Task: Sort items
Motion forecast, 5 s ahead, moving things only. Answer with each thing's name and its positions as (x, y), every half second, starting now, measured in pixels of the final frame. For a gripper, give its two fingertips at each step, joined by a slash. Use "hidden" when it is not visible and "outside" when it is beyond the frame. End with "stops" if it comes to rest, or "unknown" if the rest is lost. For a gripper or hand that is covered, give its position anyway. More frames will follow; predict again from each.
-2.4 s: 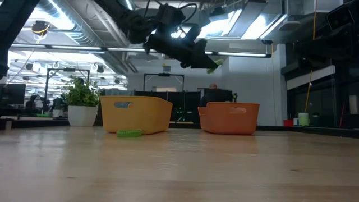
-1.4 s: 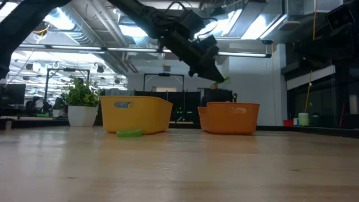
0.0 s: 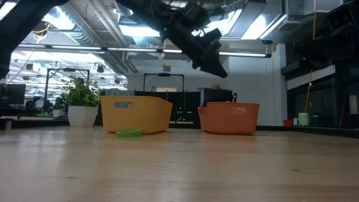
robot's left gripper: (225, 75)/(226, 75) (220, 61)/(220, 61) (219, 52)/(219, 52) (167, 24)/(167, 24) (81, 8)/(81, 8) outside outside outside outside outside outside

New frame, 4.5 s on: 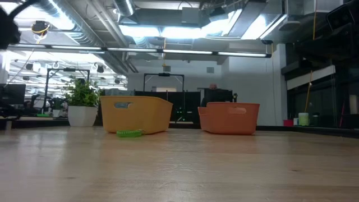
blue spiral band: hidden hidden hidden hidden hidden hidden hidden hidden (104, 8) (120, 28) (130, 42)
robot's left gripper: outside outside outside outside outside (23, 45)/(22, 45) outside outside (107, 13)/(107, 12) (125, 32)/(125, 32) (129, 42)/(129, 42)

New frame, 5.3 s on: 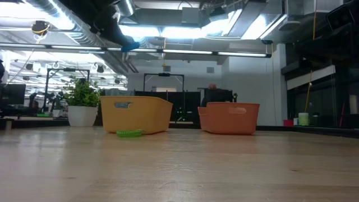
blue spiral band: (130, 46) (138, 58) (147, 79) (149, 91) (146, 93) (140, 81) hidden hidden hidden hidden hidden
robot's left gripper: (128, 45)/(128, 45) (135, 57)/(135, 57) (145, 78)/(146, 78) (146, 89)/(146, 89) (144, 92)/(144, 92) (138, 80)/(138, 80) (138, 96)/(138, 96) (138, 108)/(138, 108) (140, 114)/(140, 114) stops

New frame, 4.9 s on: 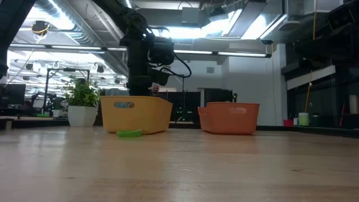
robot's left gripper: (140, 115)/(140, 115) (134, 111)/(133, 112) (146, 95)/(146, 95) (151, 72)/(150, 71) (146, 56)/(144, 54) (124, 36)/(119, 32) (79, 44)/(69, 38) (103, 72)/(89, 71) (120, 102)/(112, 106) (130, 117)/(126, 120) (129, 136)/(126, 141)

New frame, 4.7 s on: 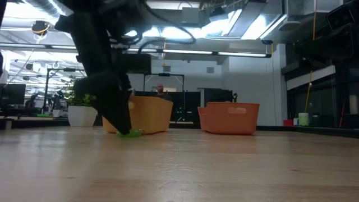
green spiral band: (129, 134) (130, 134) (129, 134) (127, 135) (131, 101) (135, 58) (141, 34) (147, 39) (153, 44) (165, 51) (186, 61)
yellow plastic basket: (137, 114) (145, 115) stops
robot's left gripper: (129, 129)/(126, 133) (129, 135)/(126, 140) (123, 140)/(123, 140) (123, 139)/(123, 139) (123, 117)/(123, 118) (135, 63)/(135, 62) (142, 21)/(142, 20) (152, 36)/(152, 36) (160, 37)/(160, 37) (172, 49)/(172, 49) (192, 55)/(193, 55)

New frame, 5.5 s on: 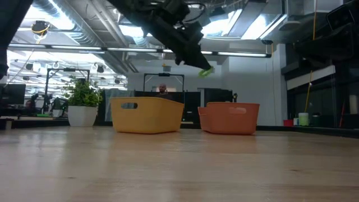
green spiral band: (206, 72) (215, 85) (224, 98) hidden hidden hidden hidden hidden hidden hidden hidden
robot's left gripper: (208, 68)/(208, 67) (222, 73)/(222, 73) (226, 96)/(226, 96) (227, 102)/(227, 102) (228, 100)/(229, 100) (229, 96)/(233, 97) (236, 88)/(239, 88) (228, 68)/(229, 66) (178, 56)/(180, 54) (144, 48)/(145, 43) (147, 39)/(145, 34)

